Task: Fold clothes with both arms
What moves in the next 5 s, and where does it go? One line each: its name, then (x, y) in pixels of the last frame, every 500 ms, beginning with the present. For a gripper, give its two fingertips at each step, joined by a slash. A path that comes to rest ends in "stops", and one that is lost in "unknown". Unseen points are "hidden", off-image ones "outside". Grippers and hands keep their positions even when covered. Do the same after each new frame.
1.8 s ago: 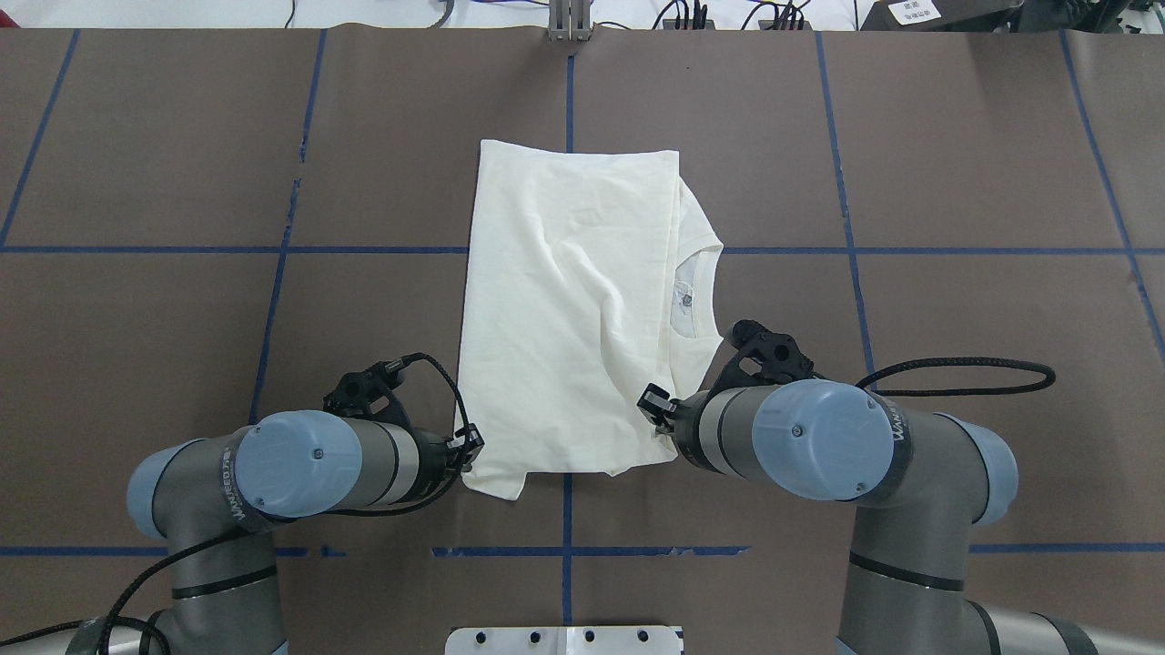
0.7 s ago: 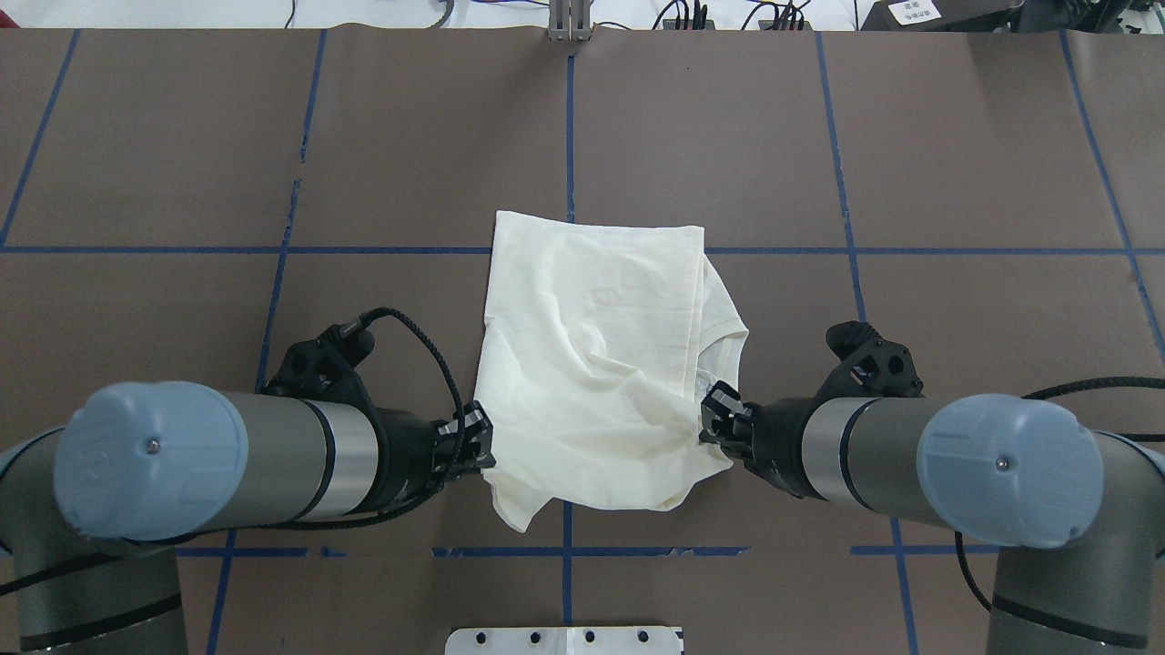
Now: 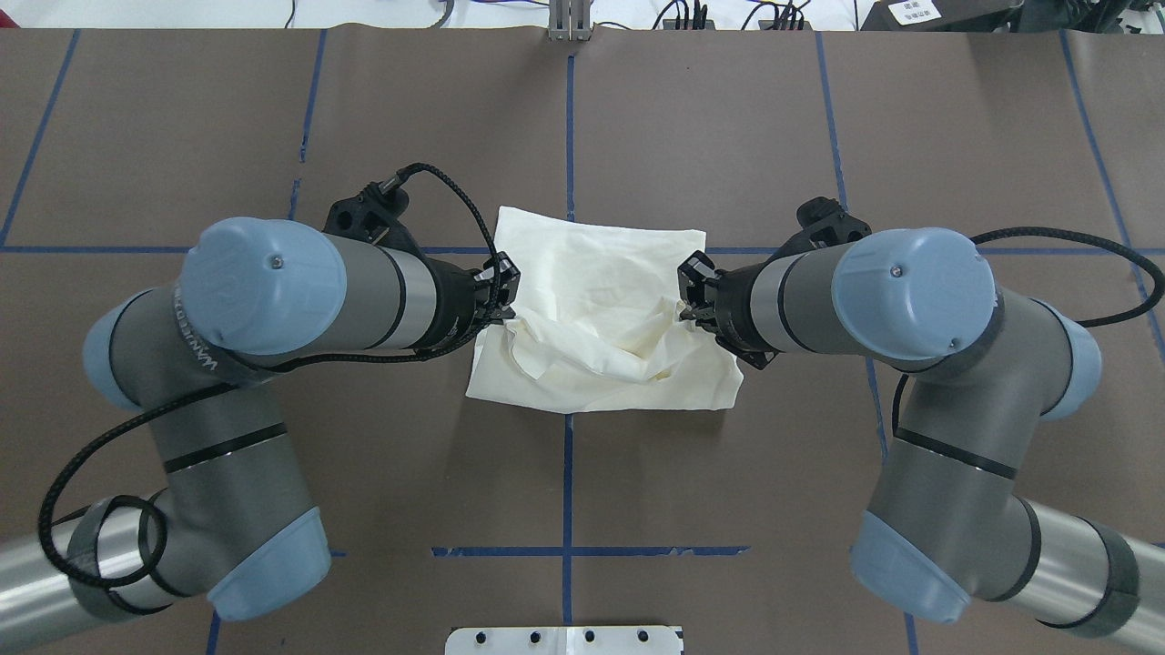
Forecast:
white T-shirt: (603, 315) (607, 311) (611, 301) (623, 285) (635, 269) (641, 262) stops
robot's left gripper: (505, 312)/(508, 310) (513, 255)/(516, 253) (520, 211)/(523, 209) (493, 170)/(525, 152) (471, 173)/(505, 155) (480, 180)/(511, 164) (509, 180)/(538, 168) (518, 184)/(546, 174) (532, 186)/(559, 176) (540, 191)/(563, 183) (555, 183)/(558, 182)
robot's right gripper: (688, 314)/(690, 316) (684, 270)/(686, 273) (686, 240)/(688, 242) (691, 224)/(693, 226) (708, 199)/(710, 200) (705, 187)/(707, 189) stops

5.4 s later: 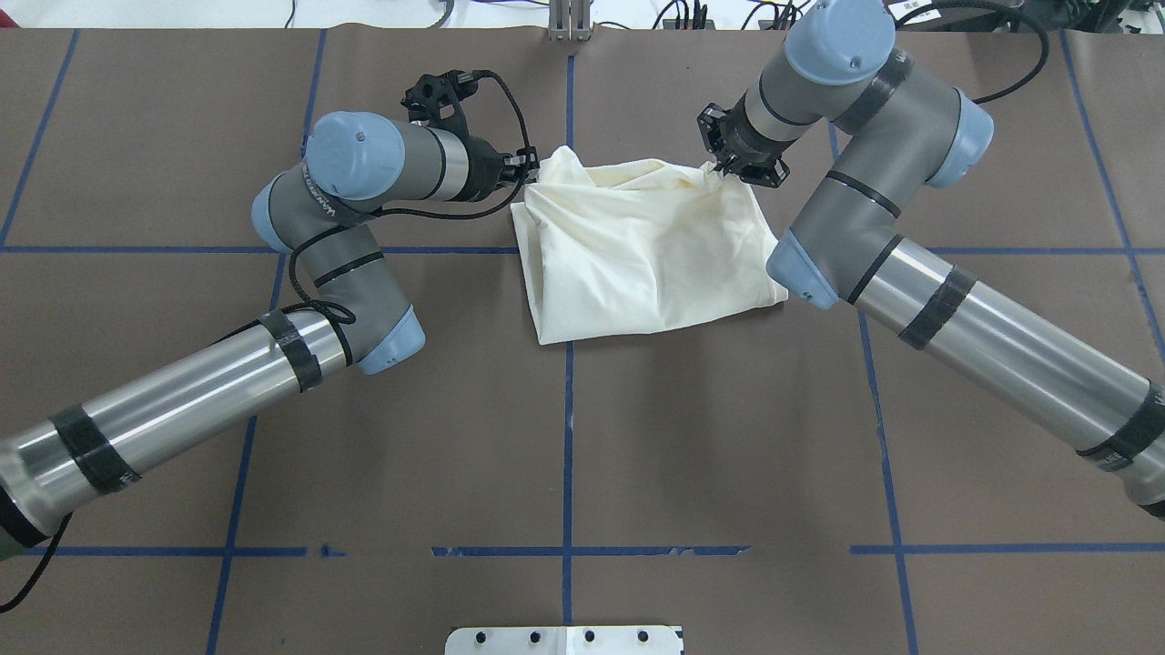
white T-shirt: (644, 247) (635, 244) (623, 240) (612, 233) (606, 230) stops
robot's left gripper: (532, 177)/(534, 176) (513, 182)/(515, 182) (500, 182)/(502, 182) (487, 180)/(489, 179) (444, 171)/(464, 164) (382, 152)/(412, 140) (243, 127)/(275, 125) (46, 110)/(86, 124) outside outside outside
robot's right gripper: (717, 172)/(719, 173) (697, 159)/(699, 161) (690, 156)/(693, 159) (679, 126)/(718, 153) (671, 119)/(725, 153) (734, 108)/(790, 141) (917, 97)/(976, 122) (1094, 133)/(1153, 146) outside outside outside

